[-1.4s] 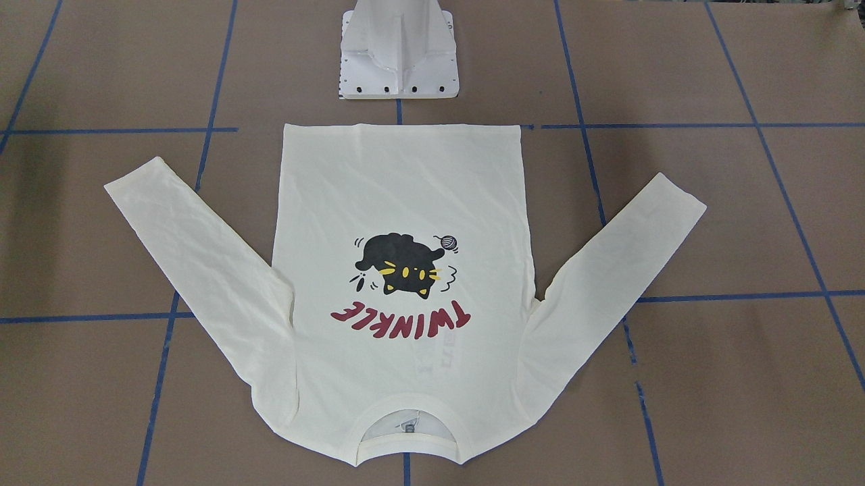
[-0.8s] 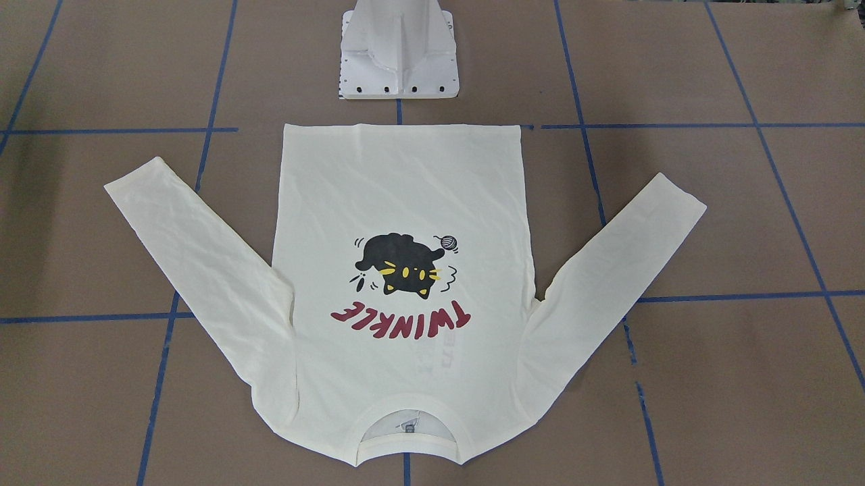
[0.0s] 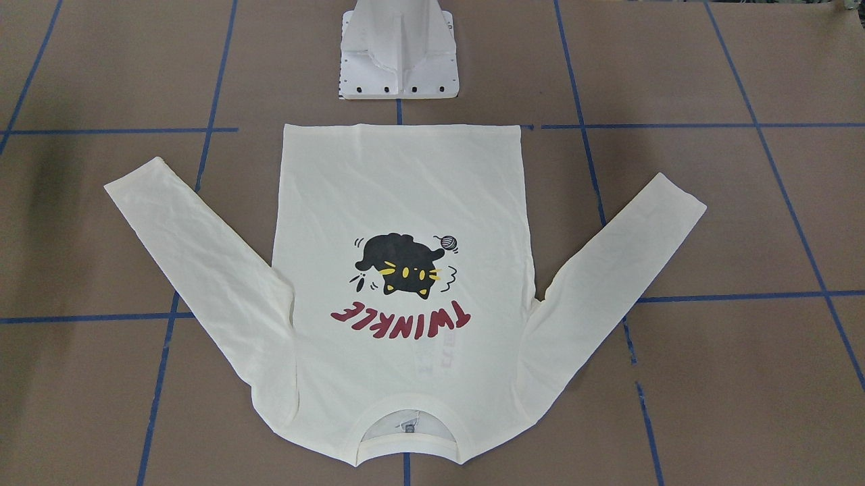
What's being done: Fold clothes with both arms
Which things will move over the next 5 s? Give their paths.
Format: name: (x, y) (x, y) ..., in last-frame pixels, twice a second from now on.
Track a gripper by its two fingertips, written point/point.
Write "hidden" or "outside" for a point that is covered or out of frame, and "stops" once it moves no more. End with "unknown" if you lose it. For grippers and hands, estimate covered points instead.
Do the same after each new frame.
white long-sleeve cat-print shirt: (404, 289) (404, 289) (404, 289) (404, 289) (404, 289) (404, 289) (406, 289) (410, 290) (417, 291) (425, 292) (429, 293)
robot's right gripper: outside (103, 206)/(64, 210) (127, 188)/(95, 188) (123, 181)/(95, 179) (122, 186)/(97, 184) (116, 188)/(106, 187) (122, 187)/(122, 187) (160, 165)/(160, 165) (263, 167)/(263, 167) (422, 212)/(421, 212) (495, 252)/(495, 252)

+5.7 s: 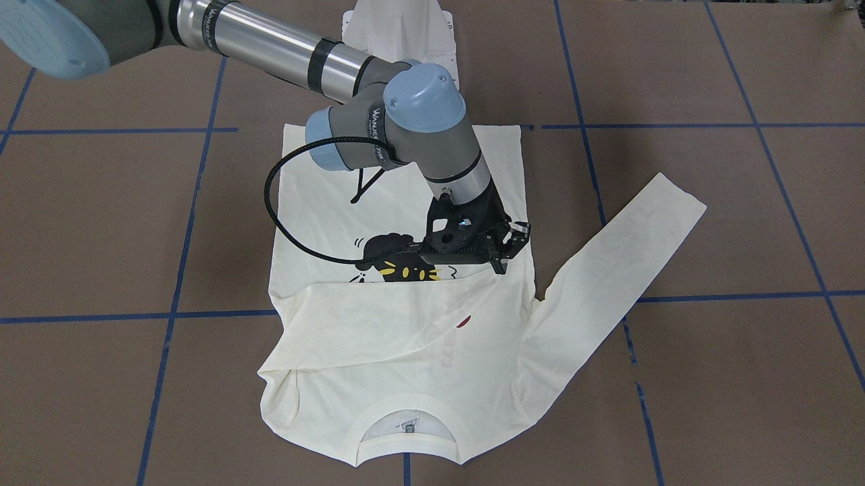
robot's left gripper: outside outside outside/(836, 189) (777, 204)/(738, 198) (732, 199)/(700, 199) (715, 203)/(687, 206) (706, 201)/(678, 204) (712, 205)/(684, 208) (710, 208)/(684, 211) (702, 210)/(689, 212) (687, 208)/(686, 208)
robot's right gripper: (502, 271)/(502, 271) (525, 285)/(517, 285) (546, 282)/(501, 281) (418, 276)/(370, 273) (303, 285)/(258, 280) (278, 285)/(234, 279) (270, 279)/(226, 274) stops

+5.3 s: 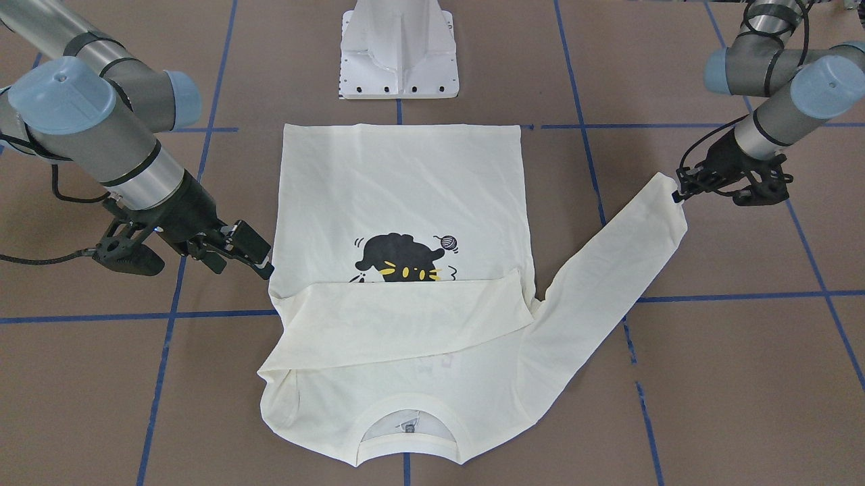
white long-sleeve cat-print shirt: (428, 293) (421, 294) (414, 295) (410, 296) stops
robot's left gripper: (676, 201)/(675, 201) (616, 213)/(615, 213) (528, 253)/(526, 253) (409, 327)/(407, 327) (337, 322)/(335, 323) (309, 327)/(308, 327) (294, 327)/(293, 327) (298, 322)/(275, 323) (325, 284)/(283, 284) (433, 234)/(399, 229) (498, 213)/(468, 208)
robot's right gripper: (269, 276)/(225, 271) (245, 268)/(202, 263) (196, 264)/(153, 259) (152, 245)/(110, 242) (106, 235)/(64, 233) (100, 235)/(58, 232) (99, 235)/(57, 232) (99, 236)/(57, 233) (131, 227)/(93, 221) (233, 187)/(199, 177) (292, 143)/(264, 131)

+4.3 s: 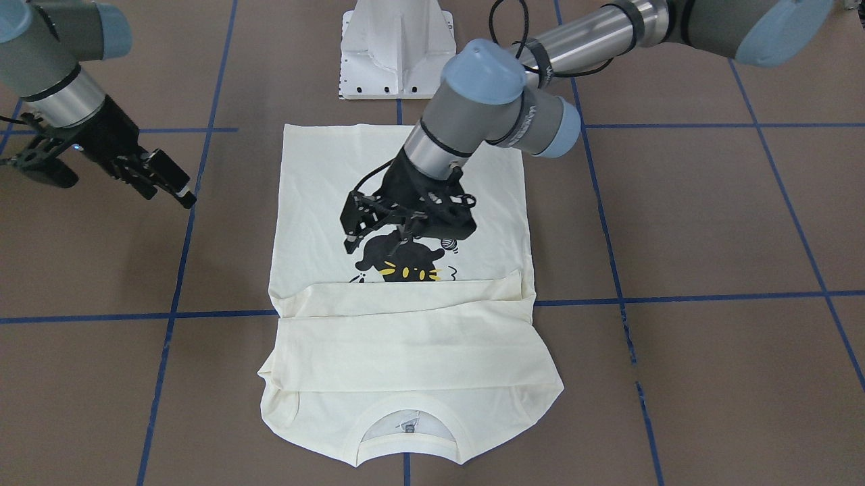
robot's left gripper: (385, 253)/(348, 250) (484, 219)/(453, 213) (502, 210)/(471, 204) (502, 209)/(471, 203) (502, 209)/(471, 203) (504, 211)/(473, 205) (505, 211)/(474, 205) (515, 180)/(487, 179) (536, 144)/(512, 148) (534, 133)/(513, 139) (529, 131)/(511, 136)
robot's right gripper: (192, 206)/(155, 198) (274, 159)/(243, 148) (300, 131)/(274, 118) (298, 130)/(275, 119) (300, 132)/(278, 121) (299, 133)/(282, 125) (293, 128)/(293, 128) stops

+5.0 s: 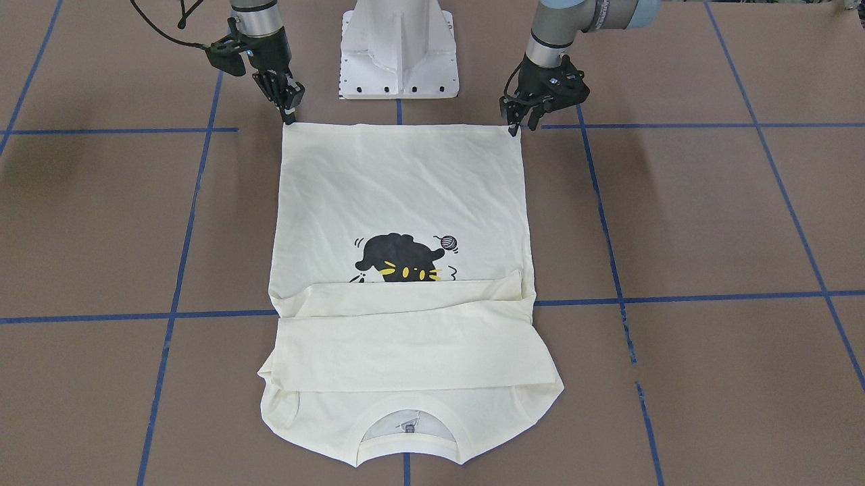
white long-sleeve cat-print shirt: (407, 296) (407, 296) (407, 296) (406, 287) (406, 276) (406, 265) (407, 283) (409, 311) (409, 318) stops
robot's left gripper: (530, 131)/(511, 136) (525, 128)/(509, 132) (516, 129)/(516, 130) (509, 115)/(509, 115) (498, 77)/(498, 77) (503, 87)/(503, 87) (515, 164)/(515, 164) (543, 224)/(543, 224) (560, 294)/(559, 294) (562, 328)/(562, 329) (561, 332)/(561, 332)
robot's right gripper: (291, 126)/(291, 125) (290, 126)/(290, 126) (290, 126)/(290, 126) (291, 124)/(291, 124) (288, 92)/(288, 92) (281, 107)/(280, 106) (260, 192)/(260, 191) (254, 260)/(254, 260) (272, 325)/(271, 325) (267, 362)/(266, 362) (267, 371)/(266, 371)

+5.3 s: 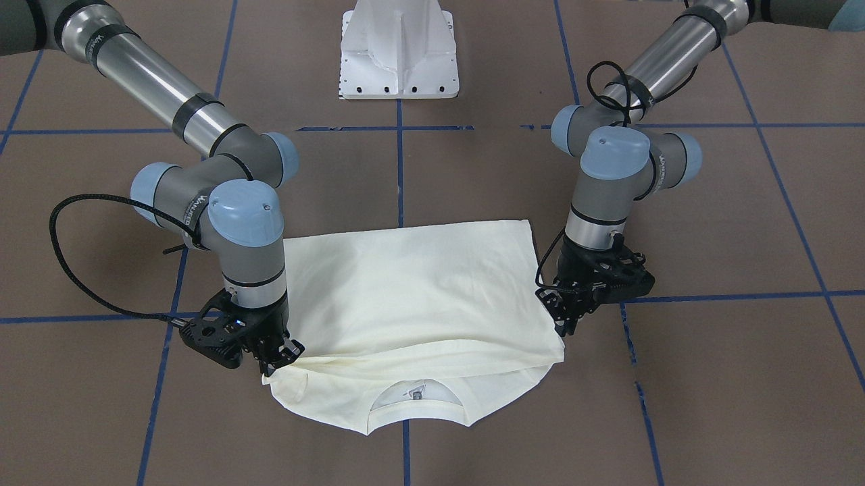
white long-sleeve cat-print shirt: (409, 323) (409, 323) (409, 323) (409, 323) (409, 323) (409, 323) (384, 269) (349, 197) (333, 163) stops
robot's left gripper: (565, 334)/(562, 334) (579, 334)/(559, 337) (582, 317)/(560, 320) (584, 315)/(562, 318) (586, 316)/(564, 319) (588, 316)/(566, 319) (588, 315)/(566, 318) (561, 289)/(539, 290) (503, 223)/(481, 224) (468, 180)/(445, 182) (468, 173)/(446, 178)
robot's right gripper: (269, 373)/(268, 373) (297, 359)/(267, 345) (289, 279)/(255, 259) (290, 260)/(263, 239) (289, 262)/(267, 243) (279, 258)/(276, 256) (264, 206)/(263, 205) (288, 82)/(287, 81) (304, 37)/(293, 32) (294, 81)/(265, 64) (266, 122)/(237, 103)

